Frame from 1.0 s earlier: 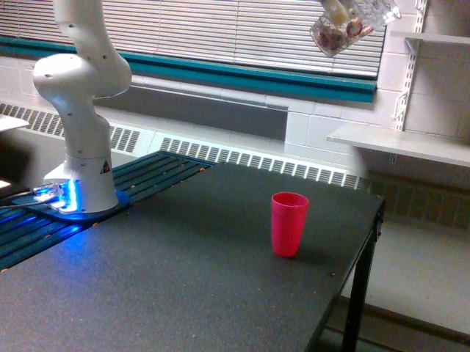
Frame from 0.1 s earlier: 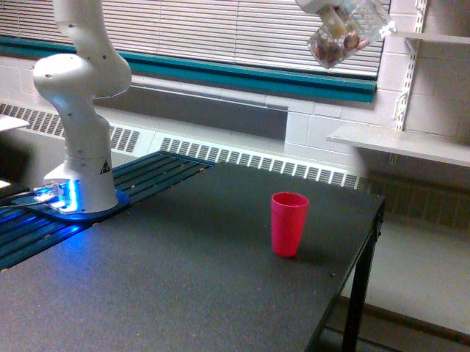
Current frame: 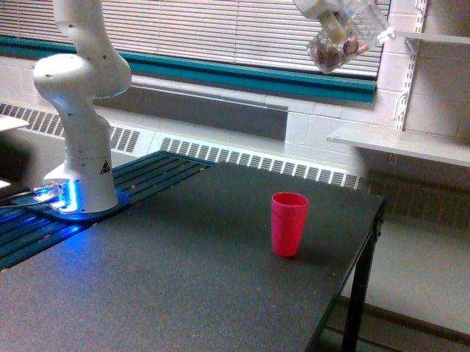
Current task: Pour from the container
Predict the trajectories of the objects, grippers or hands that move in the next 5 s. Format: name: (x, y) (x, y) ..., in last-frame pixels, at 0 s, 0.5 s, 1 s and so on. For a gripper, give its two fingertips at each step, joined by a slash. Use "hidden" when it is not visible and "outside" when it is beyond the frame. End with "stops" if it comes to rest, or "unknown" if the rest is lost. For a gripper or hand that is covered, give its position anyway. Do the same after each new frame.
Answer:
clear plastic container: (349, 37) (333, 73) (303, 109) (285, 131) (267, 153) (258, 165) (257, 169) (256, 172) (260, 172) stops
red and white candies: (336, 52) (317, 90) (290, 123) (273, 144) (256, 164) (247, 174) (245, 178) (243, 180) (248, 180) stops
gripper: (349, 46)/(350, 46) (330, 84)/(330, 84) (303, 116)/(303, 116) (280, 141)/(280, 140) (265, 159)/(265, 159) (258, 172)/(258, 171) (258, 174)/(257, 173) (255, 176)/(255, 176) (260, 176)/(259, 175) (258, 177)/(257, 177) (256, 176)/(255, 176)

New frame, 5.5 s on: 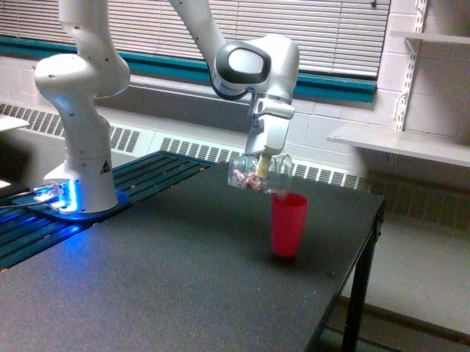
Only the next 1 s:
red and white candies: (252, 182) (271, 192) hidden

